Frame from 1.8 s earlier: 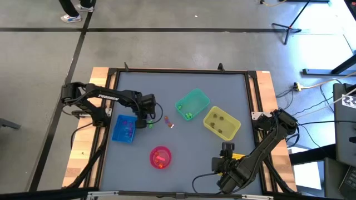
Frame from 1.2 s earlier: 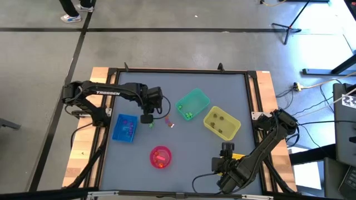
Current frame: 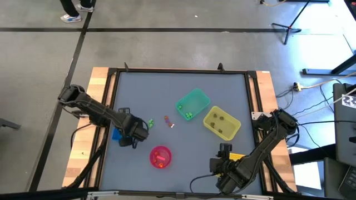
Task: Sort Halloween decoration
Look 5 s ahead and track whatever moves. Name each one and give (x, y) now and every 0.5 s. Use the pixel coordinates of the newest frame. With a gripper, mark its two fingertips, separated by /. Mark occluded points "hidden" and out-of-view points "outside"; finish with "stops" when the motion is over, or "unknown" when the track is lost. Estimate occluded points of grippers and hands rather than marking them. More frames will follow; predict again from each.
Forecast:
robot's left gripper: (125, 127)/(125, 128) (127, 124)/(127, 127) (129, 124)/(130, 129) (128, 126)/(129, 133) (135, 128)/(136, 135) (159, 121)/(162, 127) (168, 108)/(171, 113) (167, 111)/(171, 116) (166, 113)/(169, 118) stops

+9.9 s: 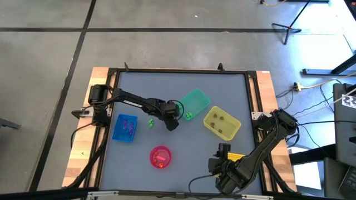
robot's left gripper: (167, 118)/(169, 120) (169, 118)/(171, 120) (169, 121)/(171, 124) (166, 140)/(167, 143) (162, 151)/(162, 154) (162, 150)/(162, 156) (163, 147)/(163, 156) (159, 131)/(159, 139) (155, 121)/(155, 129) (149, 118)/(151, 124) (150, 117)/(153, 123)
robot's right gripper: (213, 163)/(214, 155) (213, 163)/(214, 155) (213, 163)/(214, 155) (213, 163)/(214, 155) (213, 163)/(214, 155) (213, 163)/(214, 155) (213, 163)/(214, 155) (213, 163)/(214, 155) (208, 157)/(210, 149) (188, 140)/(190, 133) (179, 132)/(180, 125)

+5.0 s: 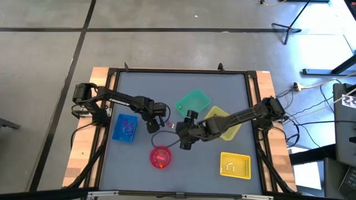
robot's left gripper: (150, 117)/(153, 123) (156, 118)/(159, 123) (155, 120)/(158, 125) (155, 123)/(158, 128) (155, 123)/(158, 128) (154, 123)/(157, 129) (152, 124)/(154, 130) (150, 124)/(151, 128) (150, 126)/(151, 127) (158, 125)/(158, 126) (177, 112)/(178, 114)

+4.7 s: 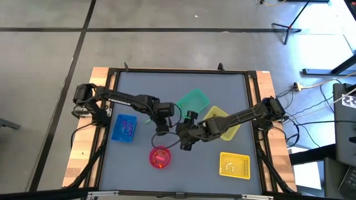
robot's left gripper: (164, 123)/(164, 124) (183, 106)/(183, 107) (184, 104)/(184, 106) (184, 101)/(184, 107) (160, 100)/(162, 106) (151, 113)/(153, 119) (153, 118)/(155, 123) stops
robot's right gripper: (179, 132)/(180, 125) (179, 132)/(180, 125) (179, 132)/(180, 125) (179, 132)/(180, 125) (177, 132)/(179, 125) (166, 128)/(168, 120) (167, 120)/(169, 114) (168, 126)/(169, 120) stops

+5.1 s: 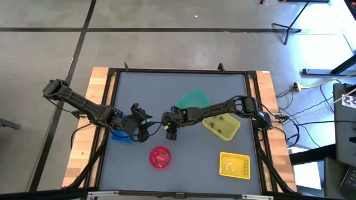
robot's right gripper: (166, 128)/(167, 122) (168, 128)/(169, 122) (168, 128)/(170, 122) (169, 129)/(171, 123) (170, 128)/(171, 124) (170, 127)/(171, 124) (169, 131)/(170, 128) (170, 148)/(170, 144) (162, 154)/(162, 150) stops

